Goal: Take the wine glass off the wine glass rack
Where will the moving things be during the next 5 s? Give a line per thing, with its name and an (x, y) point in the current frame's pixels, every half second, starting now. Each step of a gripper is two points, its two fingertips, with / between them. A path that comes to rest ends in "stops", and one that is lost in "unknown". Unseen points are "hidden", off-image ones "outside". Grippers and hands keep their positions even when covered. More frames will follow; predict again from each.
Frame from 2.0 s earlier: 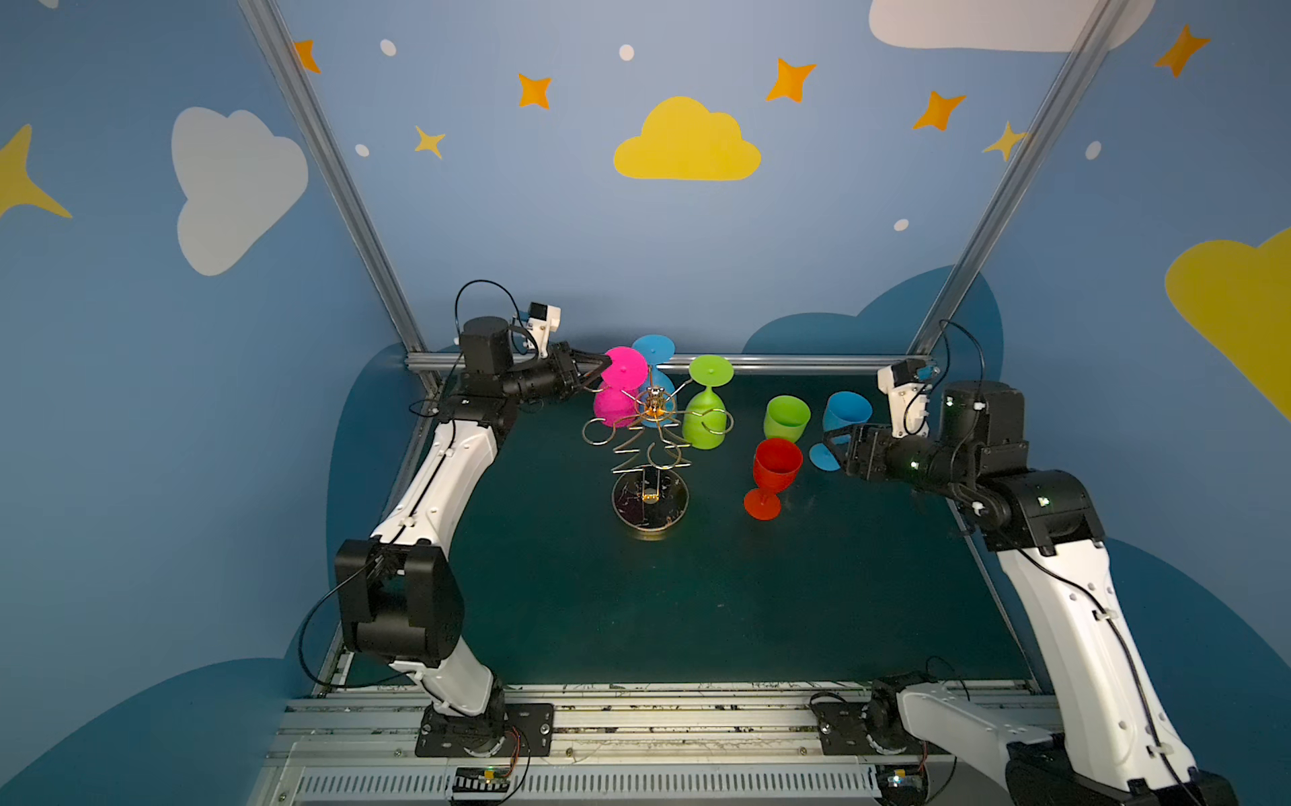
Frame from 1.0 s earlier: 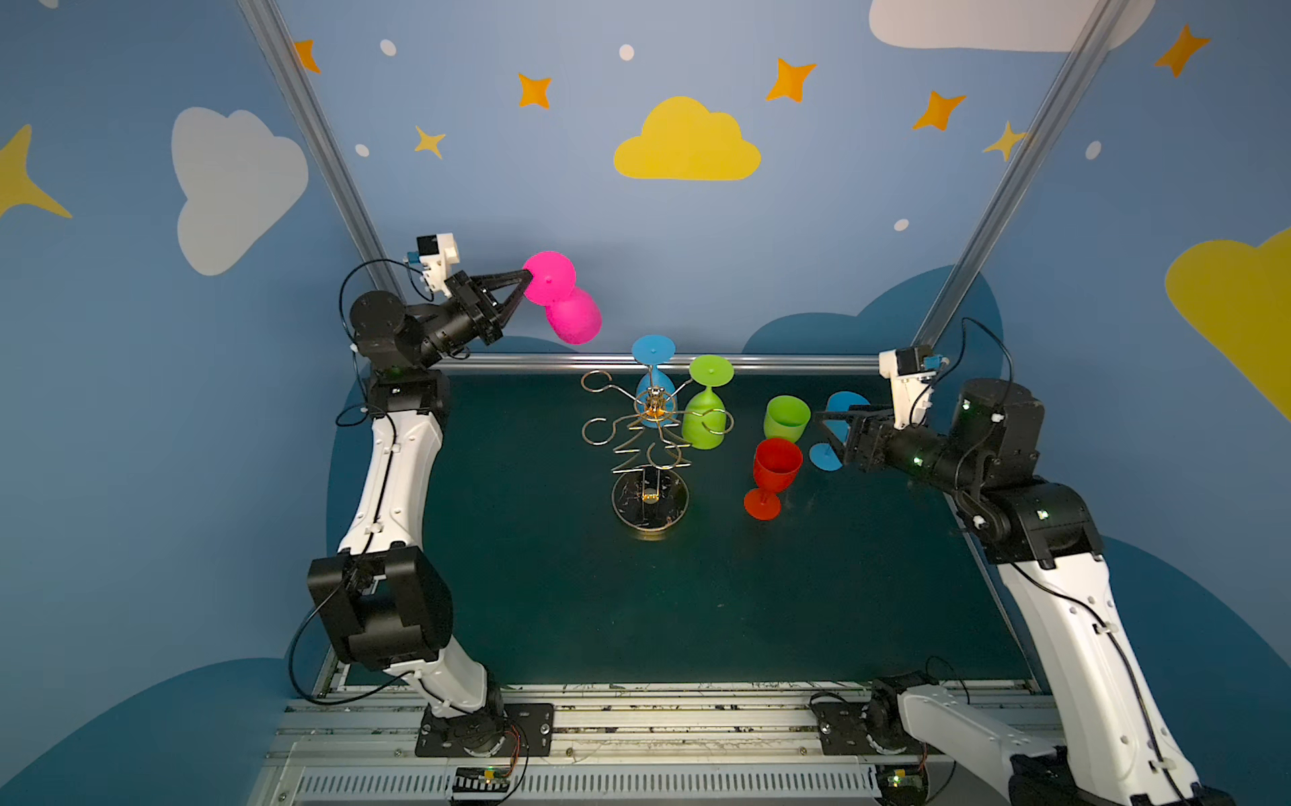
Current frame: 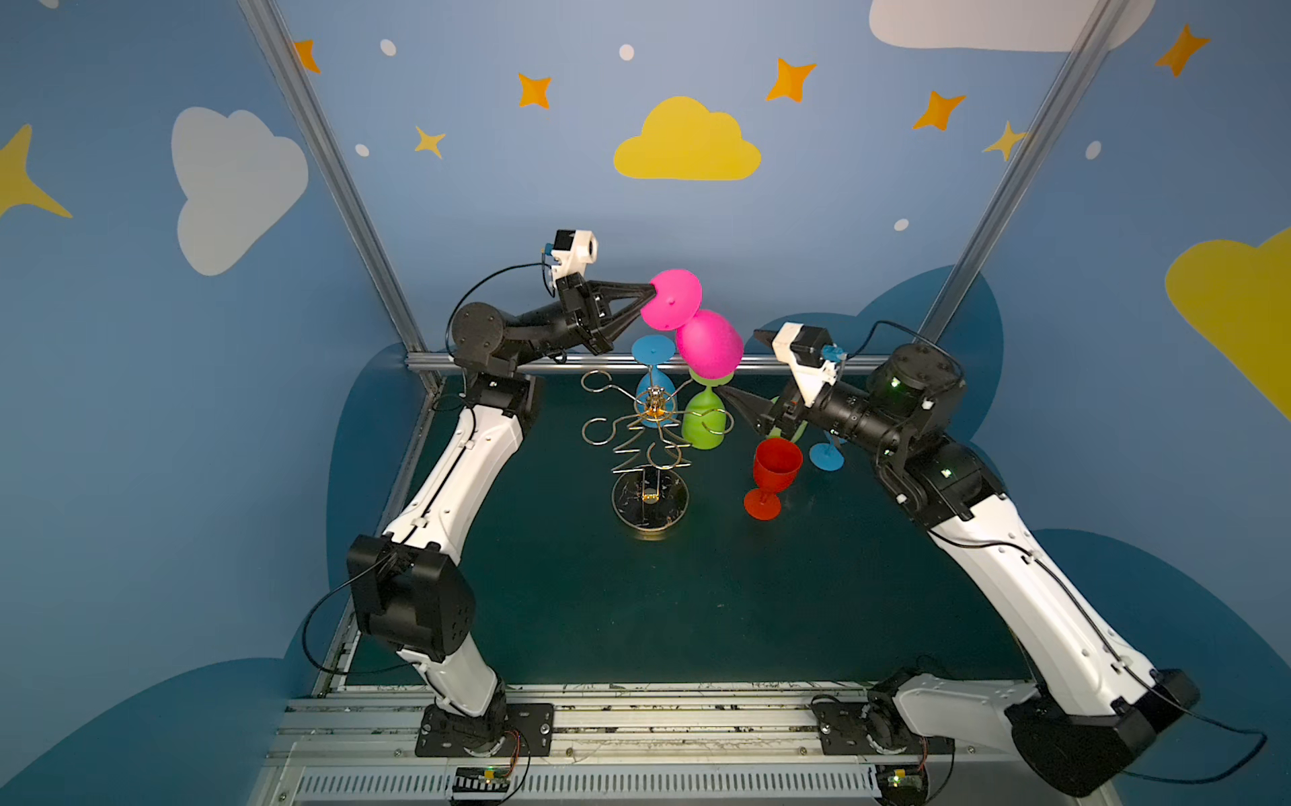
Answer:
pink wine glass: (696, 326) (702, 335) (709, 339) (742, 355) (767, 391) (728, 403) (722, 407) (730, 407) (728, 393) (728, 395) (752, 382)
left gripper: (656, 290)/(654, 296) (666, 301)/(664, 307) (668, 299)/(666, 314) (670, 308)/(677, 334) (676, 332)/(690, 373) (678, 328)/(690, 369) (680, 345)/(688, 355) (672, 355)/(676, 361) (662, 357)/(666, 361) (664, 359)/(668, 363) (638, 352)/(668, 373)
right gripper: (754, 334)/(716, 389) (736, 336)/(701, 380) (734, 339)/(701, 377) (764, 361)/(728, 389) (777, 401)/(748, 413) (742, 413)/(714, 427) (736, 413)/(708, 427) (752, 395)/(724, 417) (817, 399)/(783, 423) (779, 399)/(769, 407) (797, 389)/(790, 395)

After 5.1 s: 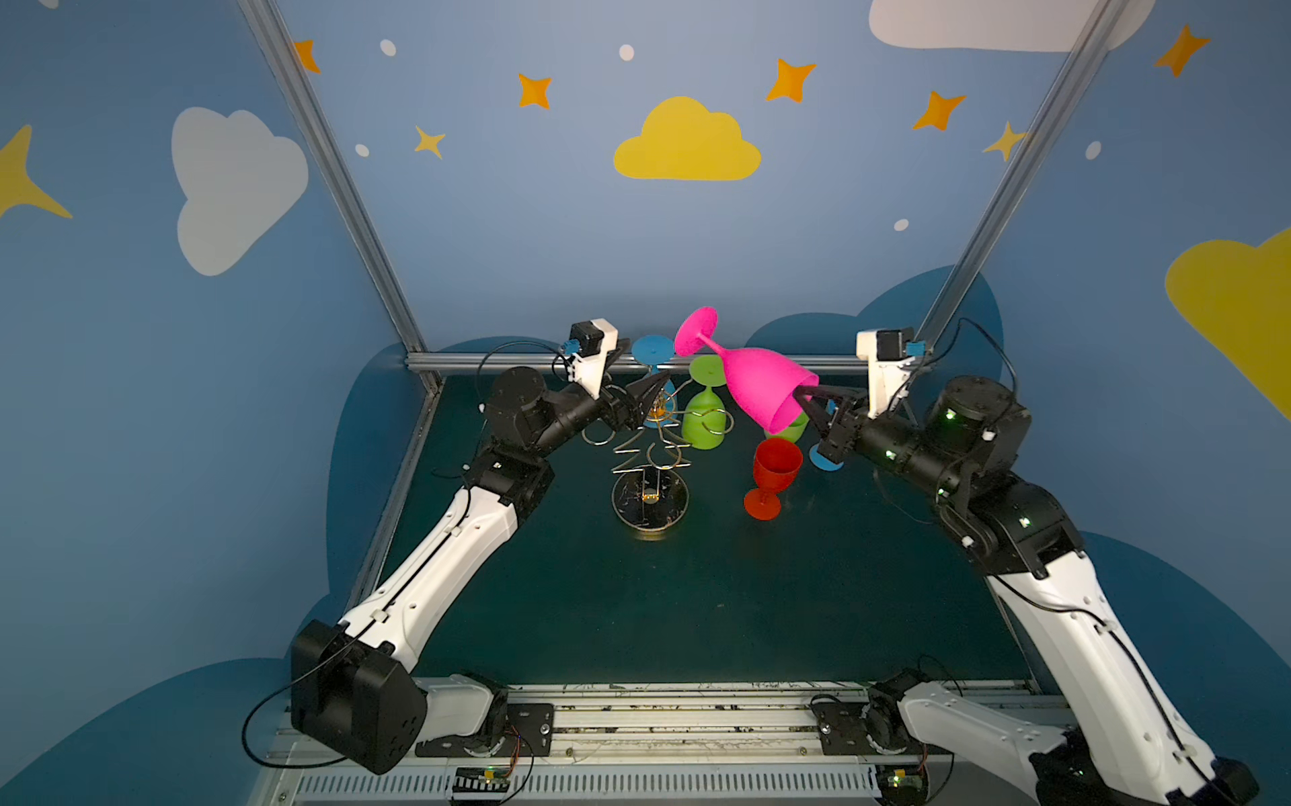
pink wine glass: (756, 379) (800, 449) (781, 544) (759, 550) (749, 539) (747, 529) stops
left gripper: (633, 351)/(668, 375) (590, 339)/(590, 384) (558, 331)/(553, 384) (548, 336)/(546, 388) (543, 342)/(541, 393) (543, 343)/(541, 394) (541, 357)/(540, 405) (537, 379)/(538, 426) (535, 385)/(536, 434) stops
right gripper: (801, 387)/(795, 393) (852, 452)/(845, 458) (825, 534)/(819, 540) (790, 533)/(784, 539) (774, 521)/(768, 527) (776, 490)/(765, 501) (774, 429)/(761, 444) (743, 378)/(742, 391) (725, 360)/(729, 371) (722, 358)/(724, 367) (718, 357)/(720, 363)

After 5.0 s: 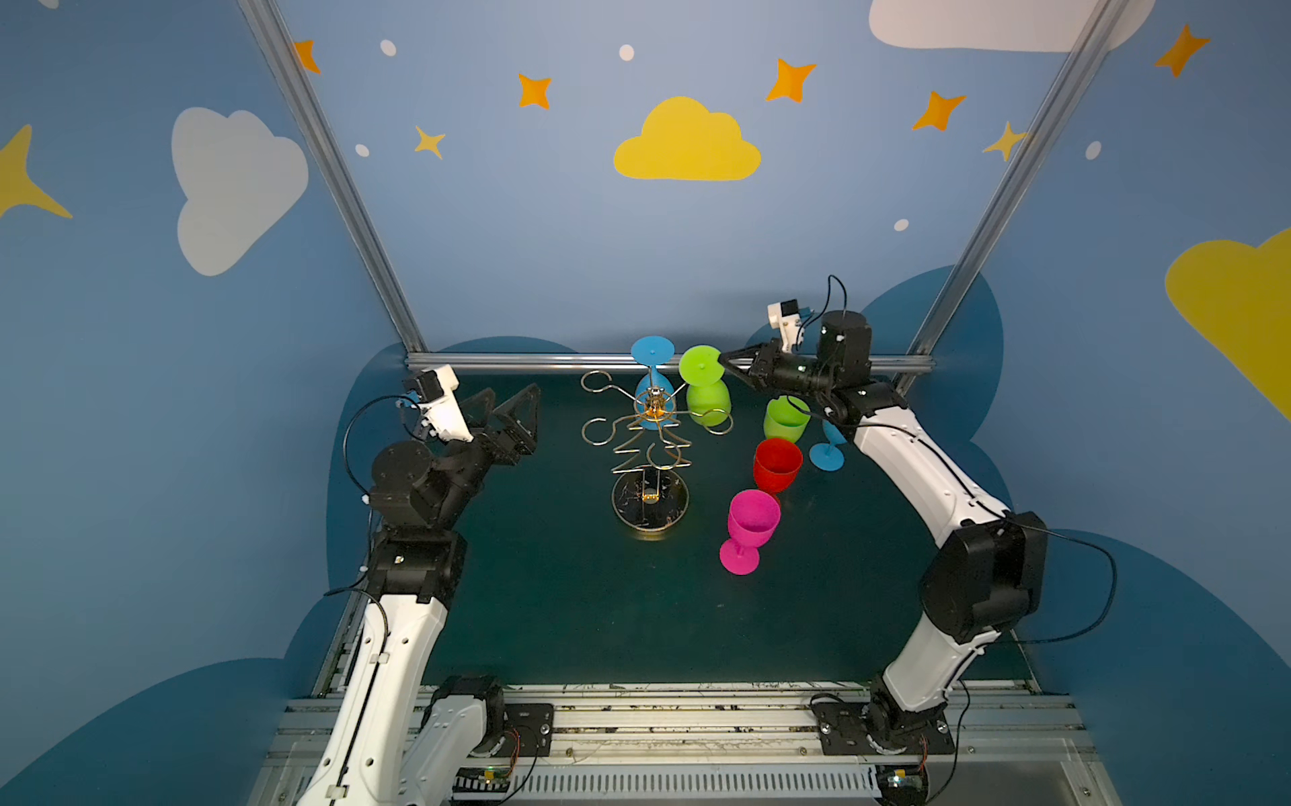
green wine glass: (706, 387) (700, 395) (700, 407) (728, 405) (760, 376) (765, 365) (743, 375) (734, 366) (728, 349) stops
left gripper: (535, 387)/(535, 437) (535, 387)/(535, 437) (535, 387)/(535, 437) (537, 387)/(537, 437) (602, 357)/(599, 384) (686, 351)/(676, 365) (725, 359)/(720, 368) (726, 347)/(723, 353) (716, 322)/(714, 328) stops
right gripper: (718, 357)/(720, 363) (712, 363)/(714, 369) (712, 377)/(714, 383) (742, 375)/(744, 381) (774, 353)/(776, 359) (781, 349)/(783, 355) (760, 359)/(761, 365) (781, 362)/(768, 377) (817, 367)/(785, 389) (792, 374)/(762, 412) (765, 375)/(728, 411)

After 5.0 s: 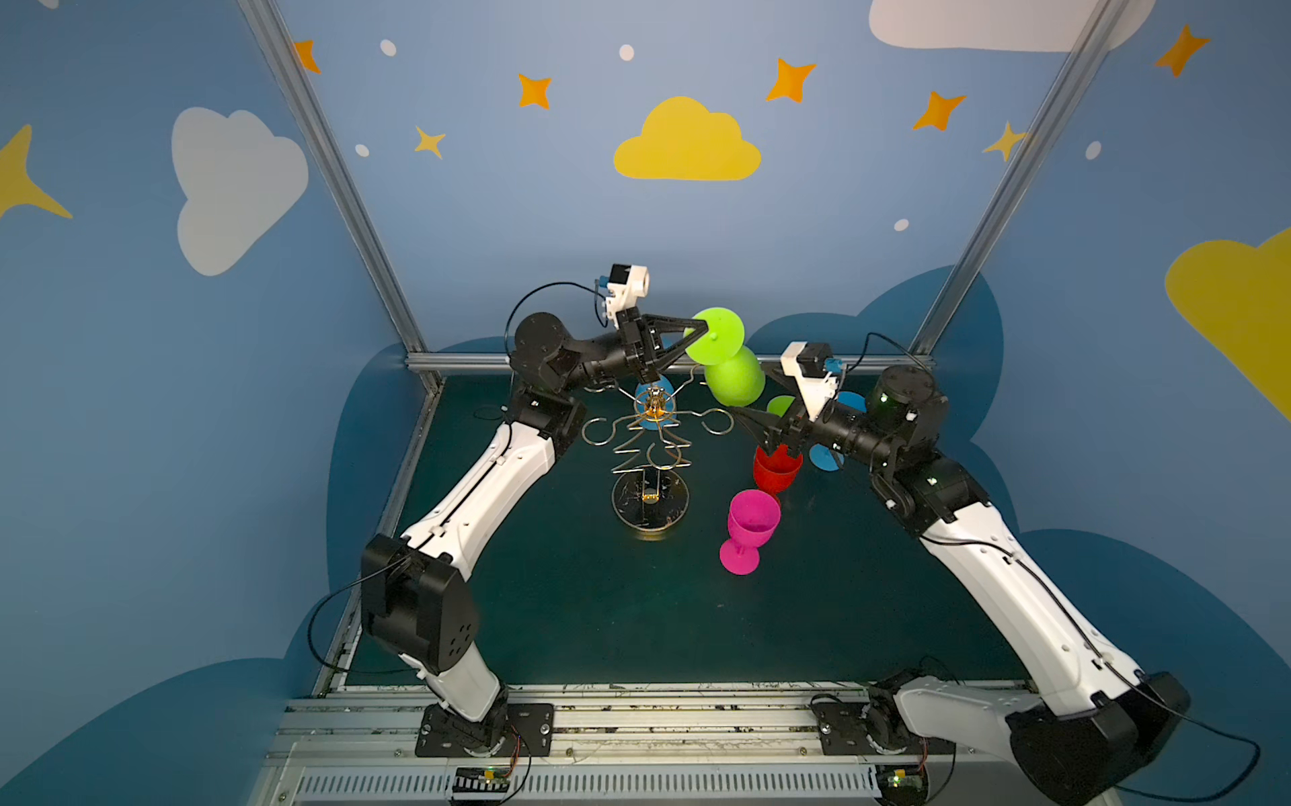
green wine glass: (726, 359) (724, 363) (723, 361) (735, 366) (764, 381) (731, 408) (723, 414) (723, 409) (720, 389) (722, 389) (736, 383)
left gripper: (708, 324)/(706, 330) (708, 332)/(706, 339) (705, 332)/(703, 339) (685, 324)/(684, 341) (668, 348)/(690, 379) (676, 345)/(695, 384) (673, 353)/(686, 378) (665, 362)/(671, 368) (652, 357)/(656, 363) (652, 357)/(656, 363) (631, 339)/(668, 371)
right gripper: (765, 375)/(728, 411) (750, 375)/(712, 399) (747, 373)/(709, 399) (756, 378)/(718, 402) (773, 398)/(741, 413) (746, 421)/(715, 438) (740, 423)/(708, 443) (754, 414)/(720, 437) (815, 397)/(781, 423) (762, 395)/(754, 405) (779, 387)/(773, 395)

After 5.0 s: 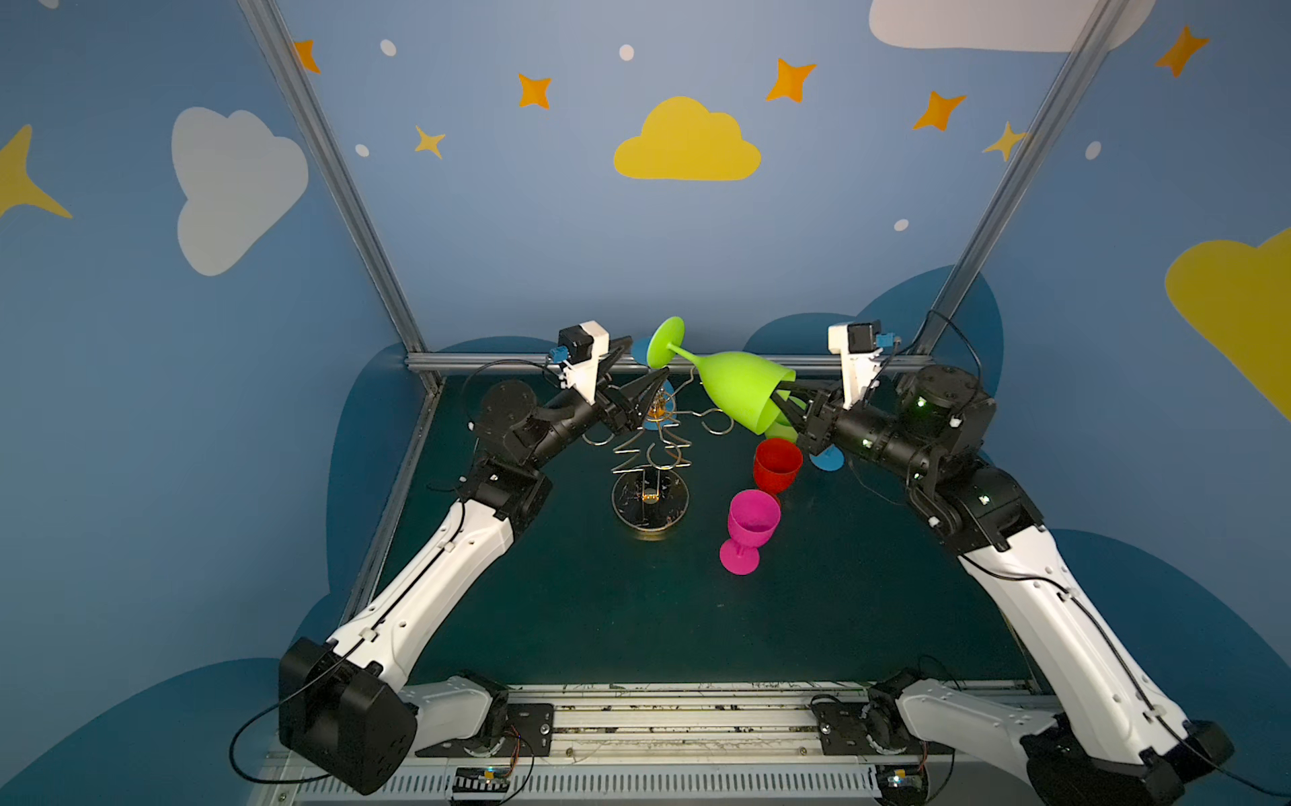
green wine glass: (736, 383) (783, 407) (749, 515) (732, 560) (712, 563) (700, 563) stops
left gripper: (631, 339)/(668, 371) (595, 341)/(597, 385) (557, 337)/(554, 387) (550, 340)/(547, 389) (549, 345)/(545, 393) (550, 347)/(545, 395) (563, 337)/(554, 375) (597, 319)/(585, 340) (632, 328)/(622, 339) (647, 338)/(640, 348) (646, 337)/(640, 345)
right gripper: (779, 387)/(773, 395) (843, 413)/(835, 423) (800, 501)/(792, 508) (767, 540)/(759, 545) (733, 546)/(725, 550) (718, 546)/(710, 551) (748, 522)/(739, 533) (792, 486)/(782, 504) (792, 481)/(782, 497) (797, 480)/(787, 495) (802, 480)/(793, 495)

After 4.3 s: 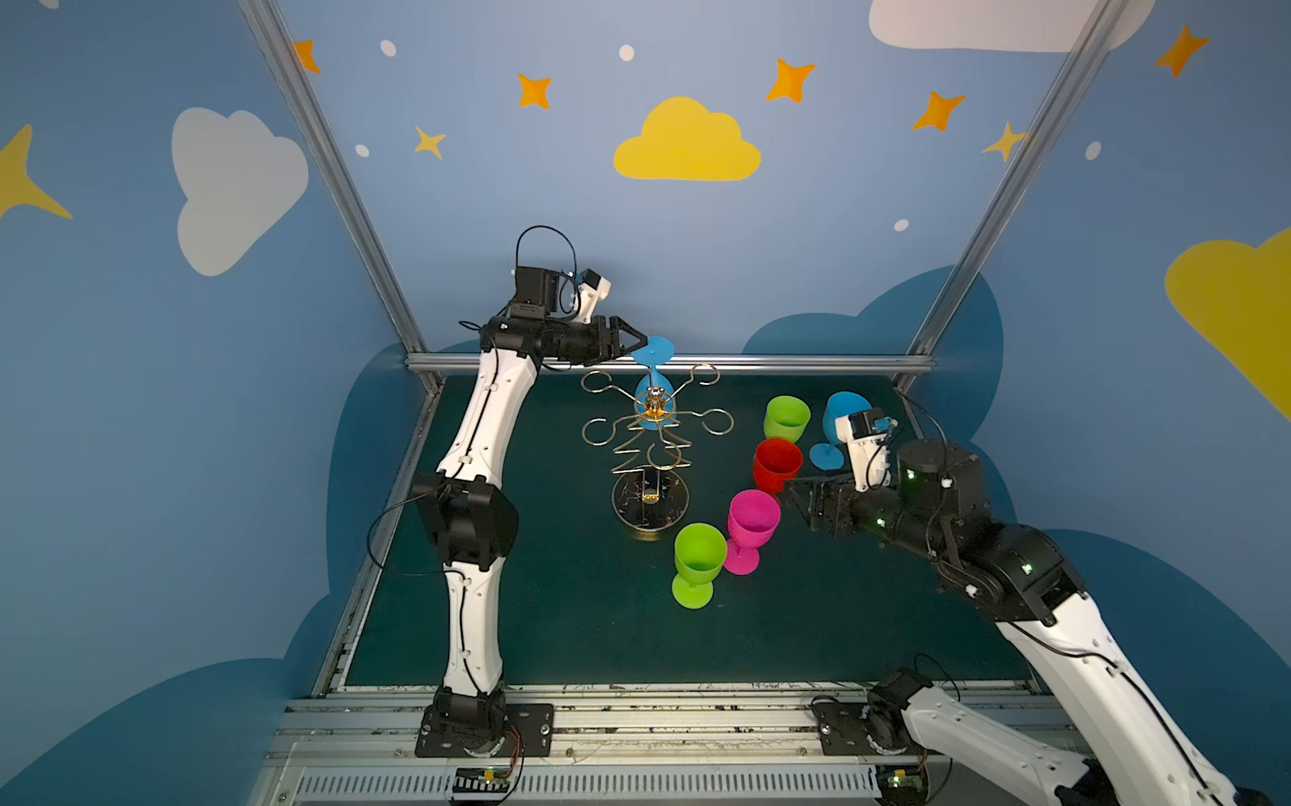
blue wine glass: (654, 383) (650, 375) (647, 368) (643, 361) (645, 363) (647, 365) (648, 369) (648, 376) (650, 380) (658, 384) (672, 361)
left gripper: (648, 339)/(639, 349) (646, 337)/(640, 346) (645, 336)/(641, 343) (643, 334)/(641, 341) (642, 337)/(640, 342) (640, 339)/(638, 344) (641, 342)/(639, 347) (643, 347)/(641, 352) (648, 350)/(645, 356) (658, 355)/(654, 361) (664, 329)/(662, 335)
right gripper: (795, 480)/(785, 496) (800, 480)/(791, 495) (805, 480)/(797, 494) (811, 480)/(803, 494) (814, 479)/(806, 493) (817, 478)/(809, 492) (819, 478)/(811, 491) (820, 478)/(812, 490) (821, 478)/(813, 490) (823, 474)/(814, 486) (810, 445)/(802, 455)

